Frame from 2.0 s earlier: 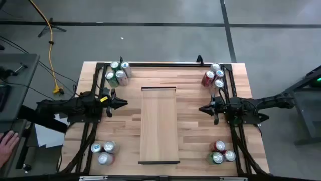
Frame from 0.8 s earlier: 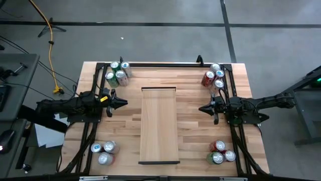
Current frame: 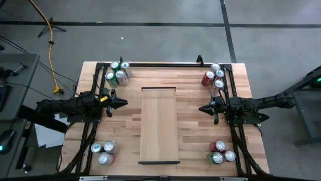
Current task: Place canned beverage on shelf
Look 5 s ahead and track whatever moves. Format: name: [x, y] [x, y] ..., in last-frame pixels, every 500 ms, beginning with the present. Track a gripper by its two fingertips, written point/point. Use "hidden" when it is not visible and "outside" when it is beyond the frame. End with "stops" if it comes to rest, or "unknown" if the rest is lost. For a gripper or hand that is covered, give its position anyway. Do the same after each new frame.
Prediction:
robot's right gripper: [199, 109]/[199, 109] [199, 109]/[199, 109] [199, 109]/[199, 109] [199, 109]/[199, 109] [199, 109]/[199, 109] [199, 109]/[199, 109] [199, 109]/[199, 109] [199, 109]/[199, 109] [199, 109]/[199, 109] [199, 109]/[199, 109] [205, 92]/[205, 92]

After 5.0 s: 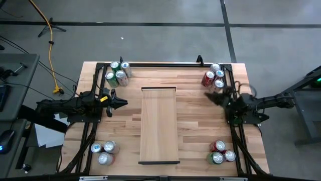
silver beverage can: [216, 87] [216, 87] [216, 87] [216, 87] [216, 87] [216, 87] [216, 87] [217, 88] [217, 89] [214, 89] [200, 87]
robot's right gripper: [205, 92]/[205, 92] [211, 75]/[211, 75] [217, 77]/[226, 78] [215, 82]/[226, 81] [213, 81]/[224, 80] [214, 82]/[224, 81] [214, 85]/[224, 85] [212, 86]/[221, 85] [213, 87]/[222, 86] [214, 91]/[223, 90] [197, 79]/[202, 77]

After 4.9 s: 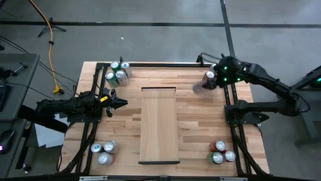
silver beverage can: [202, 86] [193, 90] [184, 94] [175, 97] [172, 98] [169, 98] stops
robot's right gripper: [201, 85]/[208, 83] [174, 74]/[178, 67] [171, 97]/[175, 89] [173, 102]/[178, 94] [169, 104]/[174, 95] [169, 104]/[174, 94] [173, 99]/[178, 89] [185, 95]/[190, 85] [186, 96]/[191, 87] [183, 86]/[183, 86] [177, 90]/[177, 90]

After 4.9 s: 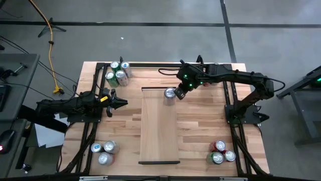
silver beverage can: [170, 97] [166, 100] [163, 102] [163, 102] [161, 101] [161, 96] [162, 89] [164, 82] stops
wooden shelf with black ends: [159, 125] [159, 125] [159, 125] [159, 125] [159, 123] [161, 117] [163, 110] [165, 103] stops
robot's right gripper: [177, 90]/[177, 90] [169, 93]/[169, 93] [170, 90]/[170, 90] [170, 90]/[170, 90] [165, 89]/[165, 89] [164, 86]/[164, 86] [167, 73]/[167, 73] [171, 68]/[171, 68] [198, 77]/[198, 77] [194, 117]/[194, 117] [187, 133]/[187, 133]

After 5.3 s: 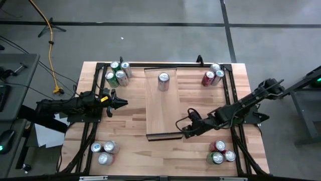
silver beverage can: [163, 82] [161, 83] [161, 83] [161, 83] [161, 83] [161, 83] [161, 83] [160, 82] [158, 79] [156, 76] [156, 74]
robot's left gripper: [128, 103]/[128, 103] [128, 103]/[128, 103] [127, 100]/[127, 100] [124, 92]/[124, 92] [125, 81]/[126, 84] [126, 82]/[127, 88] [125, 80]/[126, 86] [124, 76]/[125, 82] [125, 77]/[127, 83] [129, 79]/[131, 84] [133, 78]/[135, 84]
robot's right gripper: [184, 133]/[184, 133] [177, 136]/[177, 136] [179, 126]/[179, 126] [174, 105]/[174, 104] [171, 102]/[172, 91] [165, 97]/[170, 86] [164, 93]/[164, 92] [164, 87]/[164, 87] [162, 81]/[162, 81] [157, 81]/[157, 81] [160, 81]/[160, 81]

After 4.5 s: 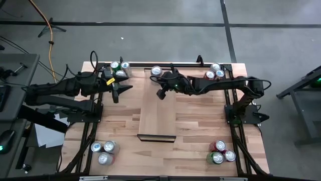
silver beverage can: [156, 75] [156, 74] [155, 73] [151, 72] stops
robot's left gripper: [130, 78]/[132, 84] [133, 78]/[135, 84] [134, 78]/[136, 84] [134, 77]/[136, 83] [133, 81]/[135, 87] [126, 103]/[126, 109] [127, 97]/[127, 103] [121, 70]/[127, 77] [118, 70]/[127, 75] [117, 72]/[126, 78] [118, 77]/[125, 82]
robot's right gripper: [157, 80]/[157, 80] [160, 80]/[160, 80] [160, 73]/[160, 73] [156, 74]/[156, 74] [160, 76]/[160, 76] [181, 86]/[181, 86] [186, 89]/[186, 89] [188, 87]/[188, 87] stops

